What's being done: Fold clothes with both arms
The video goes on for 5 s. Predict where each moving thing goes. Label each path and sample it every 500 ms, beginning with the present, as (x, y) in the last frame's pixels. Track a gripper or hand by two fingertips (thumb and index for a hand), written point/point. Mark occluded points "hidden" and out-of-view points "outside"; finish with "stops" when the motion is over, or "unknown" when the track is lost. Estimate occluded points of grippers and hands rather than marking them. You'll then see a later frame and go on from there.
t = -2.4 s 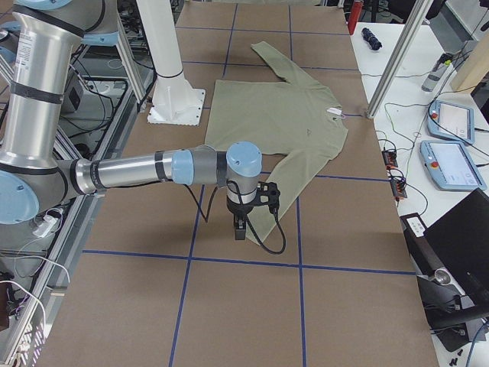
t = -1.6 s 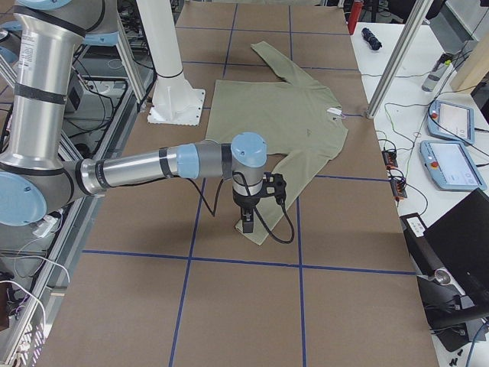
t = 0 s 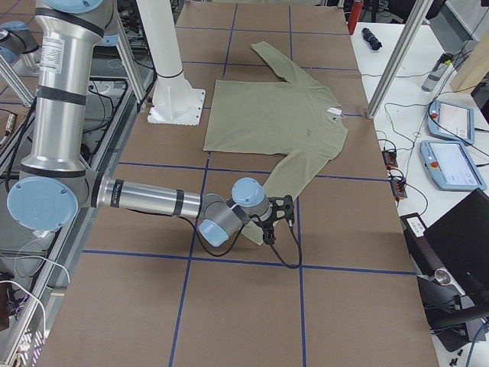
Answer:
olive green long-sleeved shirt: (278, 128) (278, 128) (278, 128) (278, 128) (278, 128) (278, 126) (278, 124) (278, 121) (277, 117) stops
human hand: outside outside outside outside outside outside outside (25, 238)/(22, 247) (88, 162)/(85, 170) (120, 125)/(117, 131) outside
robot's right gripper: (272, 217)/(273, 238) (265, 223)/(266, 240) (262, 228)/(263, 243) (262, 231)/(262, 246) (262, 234)/(262, 242) (265, 230)/(265, 231) (272, 195)/(272, 196) (291, 136)/(291, 136) (308, 87)/(308, 87) (304, 75)/(304, 76) (297, 70)/(297, 70)

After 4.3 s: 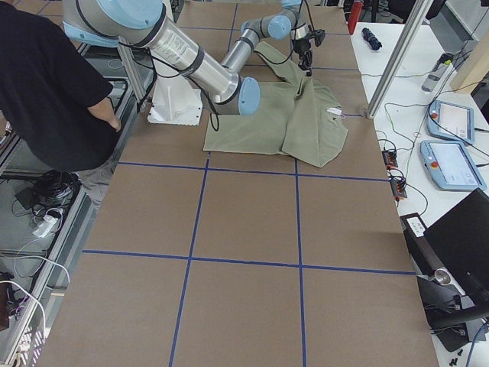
robot's left gripper: outside outside outside outside outside (283, 5)/(276, 11) (268, 24)/(261, 31) (259, 39)/(252, 45) (257, 43)/(250, 49) (255, 46)/(251, 50) (253, 48)/(252, 49)
robot's right gripper: (310, 77)/(309, 77) (299, 71)/(299, 72) (298, 71)/(297, 71) (305, 59)/(302, 68) (322, 53)/(320, 64) (325, 86)/(329, 101) (309, 145)/(318, 166) (294, 168)/(302, 191) stops

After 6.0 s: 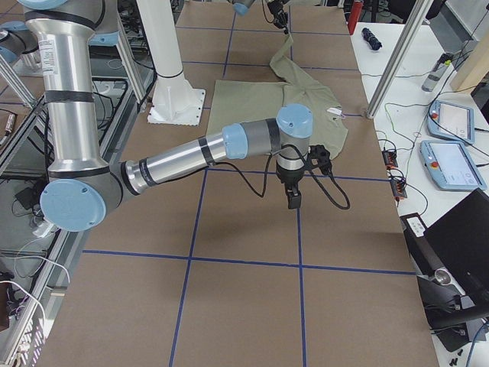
robot's left gripper: (287, 35)/(287, 35) (311, 36)/(311, 36) (315, 61)/(315, 61) (299, 93)/(299, 93) (285, 116)/(284, 116) (275, 123)/(275, 123) (280, 112)/(273, 118) (288, 78)/(279, 84) (299, 53)/(289, 59) (304, 39)/(293, 44) (303, 39)/(293, 44)
robot's right gripper: (284, 183)/(291, 207) (284, 185)/(291, 209) (285, 185)/(291, 209) (285, 186)/(291, 210) (285, 186)/(291, 210) (285, 186)/(291, 210) (287, 181)/(295, 205) (296, 149)/(302, 170) (294, 108)/(297, 122) (289, 100)/(290, 109) (286, 110)/(287, 116)

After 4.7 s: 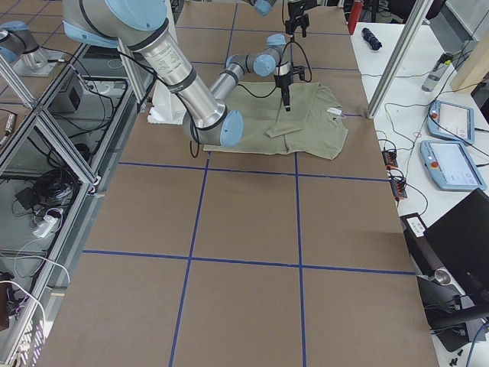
robot's right gripper: (288, 103)/(288, 111) (285, 113)/(286, 118) (283, 118)/(285, 123) (282, 120)/(284, 124) (282, 120)/(284, 124) (281, 121)/(283, 125) (282, 124)/(282, 124) (282, 119)/(283, 121) (282, 118)/(283, 123) (281, 120)/(280, 124) (278, 121)/(278, 124)

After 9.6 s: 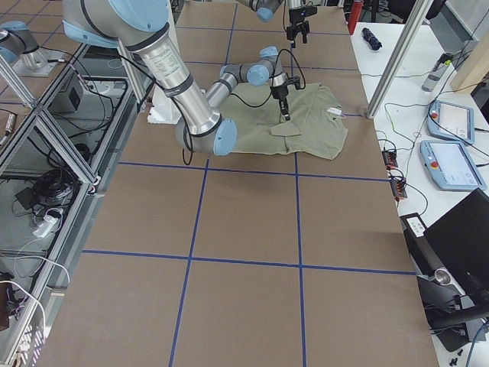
robot's left gripper: (304, 45)/(294, 49) (305, 45)/(294, 49) (304, 45)/(294, 50) (305, 46)/(294, 50) (305, 45)/(294, 50) (305, 45)/(294, 50) (305, 45)/(294, 50) (304, 43)/(295, 48) (279, 46)/(273, 49) (253, 60)/(251, 61) (232, 74)/(233, 75)
robot's right gripper: (288, 121)/(288, 121) (292, 120)/(292, 124) (291, 124)/(292, 127) (292, 124)/(292, 124) (294, 126)/(295, 126) (296, 137)/(296, 137) (299, 143)/(299, 144) (294, 127)/(298, 136) (272, 116)/(271, 131) (241, 119)/(235, 136) (229, 119)/(221, 135)

